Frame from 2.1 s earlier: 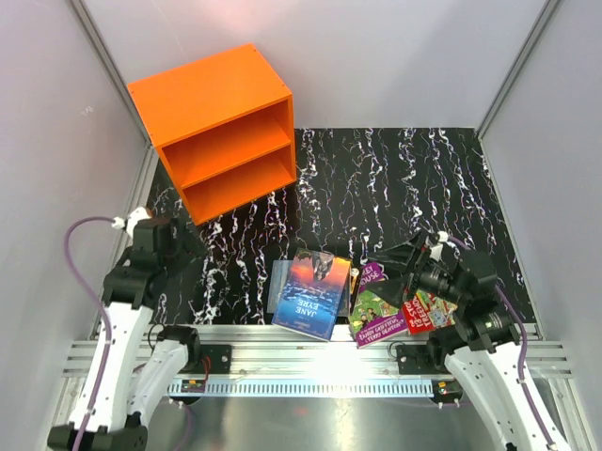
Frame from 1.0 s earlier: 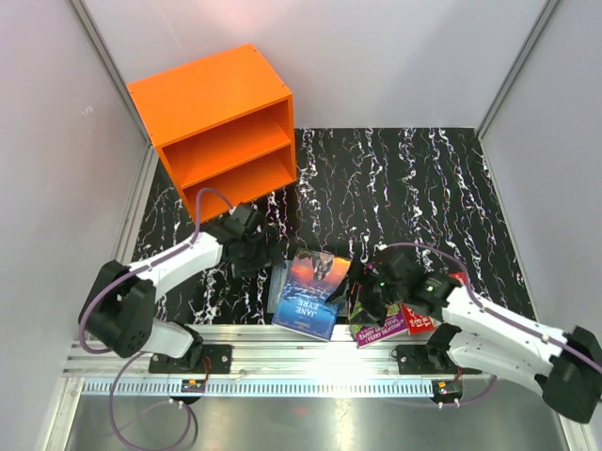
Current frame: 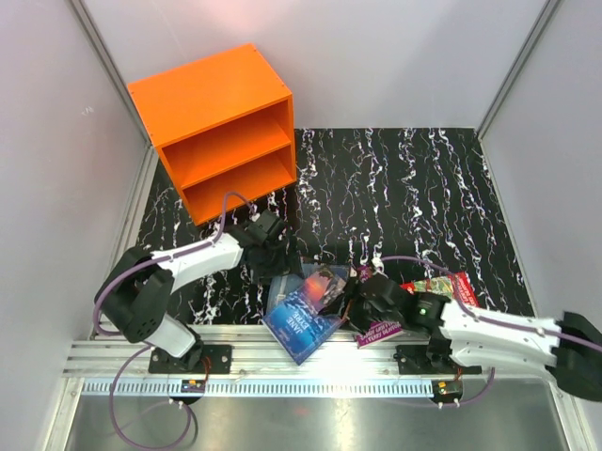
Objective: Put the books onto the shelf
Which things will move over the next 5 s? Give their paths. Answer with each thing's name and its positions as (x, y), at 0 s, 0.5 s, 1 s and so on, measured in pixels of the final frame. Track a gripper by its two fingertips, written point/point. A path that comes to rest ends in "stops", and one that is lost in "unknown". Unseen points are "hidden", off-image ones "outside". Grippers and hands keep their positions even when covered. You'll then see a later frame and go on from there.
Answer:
blue Jane Eyre book: (305, 313) (328, 315) (307, 232) (284, 167) (263, 112) (249, 77) (252, 84) (248, 88) (241, 91) (233, 93) (229, 95)
grey-blue book: (307, 289) (325, 293) (342, 292) (343, 298) (340, 306) (339, 312) stops
black book: (320, 285) (333, 285) hidden hidden hidden (343, 281) stops
robot's left gripper: (275, 283)/(303, 276) (288, 296)/(317, 291) (245, 241)/(280, 232) (208, 271)/(242, 258) (216, 269)/(251, 259) (221, 265)/(257, 256) (218, 268)/(254, 259) (216, 270)/(251, 260) (213, 272)/(248, 262) (216, 270)/(251, 261) (263, 291)/(296, 290)
robot's right gripper: (321, 313)/(333, 323) (341, 315)/(351, 324) (322, 233)/(335, 236) (302, 51)/(307, 60) (302, 57)/(303, 65) (251, 82)/(255, 89) (275, 84)/(279, 92) (275, 74)/(280, 92) (248, 81)/(257, 106) (261, 96)/(274, 123) (346, 232)/(371, 257)

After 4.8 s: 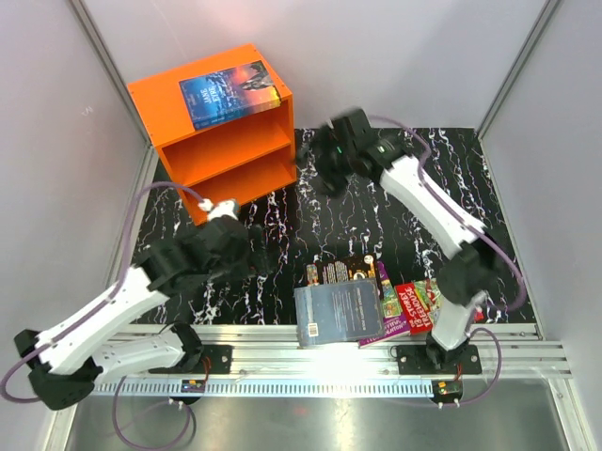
grey-blue book: (339, 312) (339, 312) (339, 311) (344, 312) (345, 311) (330, 266) (306, 188) (295, 185) (287, 179) (278, 150) (261, 118)
robot's left gripper: (240, 271)/(274, 265) (292, 299)/(324, 300) (303, 305)/(332, 306) (311, 307)/(336, 308) (312, 307)/(336, 307) (294, 268)/(327, 266) (246, 226)/(272, 218) (247, 201)/(265, 188) (238, 199)/(251, 185) (242, 185)/(250, 169) (245, 160)/(246, 158)
robot's right gripper: (292, 163)/(314, 188) (378, 281)/(403, 308) (374, 298)/(395, 323) (368, 286)/(386, 307) (373, 297)/(376, 300) (366, 269)/(370, 273) (333, 163)/(336, 167) (326, 166)/(327, 172) (329, 154)/(328, 160) (328, 151)/(326, 158) (321, 152)/(320, 158)

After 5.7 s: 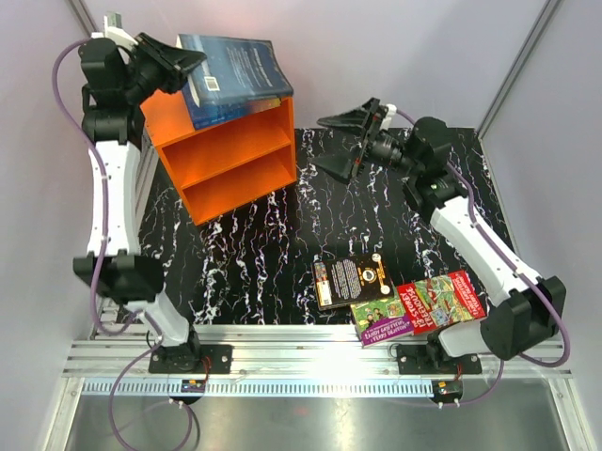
grey-blue book: (235, 70) (229, 76) (223, 82) (217, 88) (217, 88) (218, 88) (222, 88) (229, 85) stops
robot's left gripper: (202, 57)/(203, 53) (203, 71)/(204, 68) (176, 86)/(185, 60) (175, 87)/(185, 58) (142, 116)/(160, 88) (162, 116)/(162, 116) (179, 106)/(179, 106) (180, 100)/(180, 100) (219, 161)/(220, 161) (284, 266)/(315, 262) (292, 299)/(317, 290)
robot's right gripper: (319, 122)/(311, 158) (324, 141)/(318, 177) (321, 147)/(316, 182) (320, 155)/(316, 190) (322, 161)/(319, 196) (324, 163)/(320, 197) (324, 171)/(322, 205) (324, 173)/(322, 207) (357, 200)/(376, 226) (377, 259)/(399, 283) (375, 256)/(397, 282)

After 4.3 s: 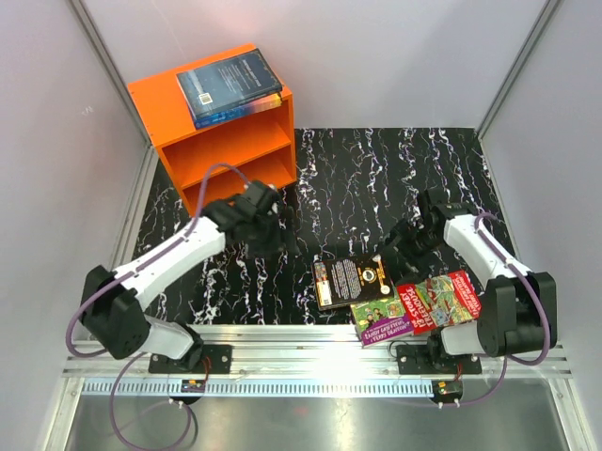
black book: (353, 281) (353, 281) (353, 281) (355, 278) (359, 272) (324, 187) (264, 77) (227, 60) (223, 73) (226, 78) (226, 78)
robot's left gripper: (271, 255)/(300, 250) (285, 298)/(313, 291) (304, 295)/(324, 282) (324, 294)/(335, 285) (336, 280)/(336, 280) (317, 223)/(319, 222) (236, 65)/(238, 63) (204, 78)/(206, 75) (197, 86)/(198, 83) (196, 95)/(200, 83) (173, 105)/(184, 77)
robot's right gripper: (374, 258)/(397, 283) (376, 257)/(399, 281) (374, 264)/(394, 290) (374, 265)/(394, 291) (374, 267)/(395, 293) (382, 213)/(400, 241) (381, 219)/(398, 248) (382, 224)/(399, 252) (378, 226)/(396, 254) stops

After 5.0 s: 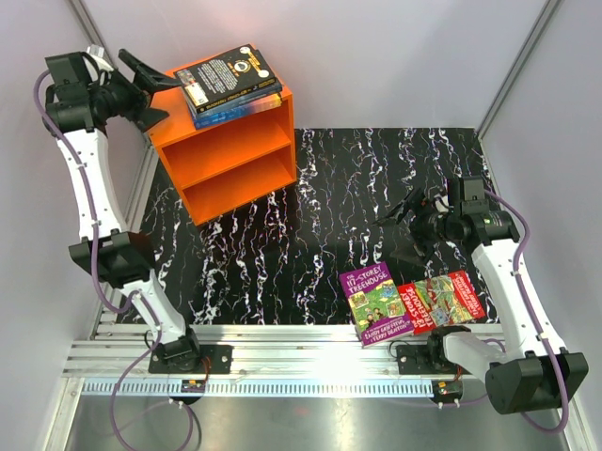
purple Treehouse book: (376, 303) (376, 303) (376, 303) (376, 303) (378, 304) (377, 305) (375, 306) (368, 301) (360, 293) (351, 286) (350, 287)
robot's left gripper: (169, 111)/(179, 82) (178, 158)/(203, 133) (265, 283)/(293, 271) (329, 302)/(357, 293) (346, 293)/(374, 282) (349, 292)/(376, 281) (349, 291)/(375, 280) (333, 274)/(350, 259) (357, 272)/(369, 256) (360, 271)/(371, 255) (362, 271)/(366, 261)
robot's right gripper: (374, 225)/(392, 253) (373, 251)/(391, 277) (380, 265)/(404, 288) (379, 264)/(403, 283) (375, 267)/(395, 286) (380, 280)/(395, 296) (385, 288)/(388, 292) (381, 279)/(384, 283) (376, 273)/(378, 277) (372, 266)/(374, 271) (371, 285)/(372, 289)

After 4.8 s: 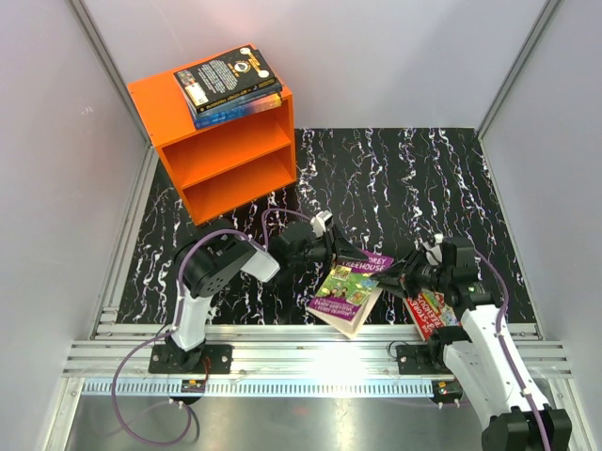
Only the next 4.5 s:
purple Treehouse book: (350, 288) (350, 285) (344, 283) (325, 271) (316, 235) (333, 225) (340, 213) (340, 212) (331, 208) (317, 200)
robot's left gripper: (364, 268)/(369, 259) (359, 272)/(364, 262) (348, 254)/(353, 253) (323, 258)/(329, 257) (290, 216)/(294, 211) (312, 202)/(317, 196) (317, 197)/(321, 191) (316, 200)/(320, 194) (299, 220)/(319, 195) (263, 227)/(276, 207)
robot's right gripper: (372, 277)/(373, 281) (370, 288)/(371, 291) (372, 269)/(374, 272) (372, 264)/(390, 286) (373, 246)/(374, 274) (353, 238)/(358, 269) (354, 234)/(358, 266) (359, 234)/(359, 239) (358, 219)/(360, 224) (350, 206)/(351, 211)

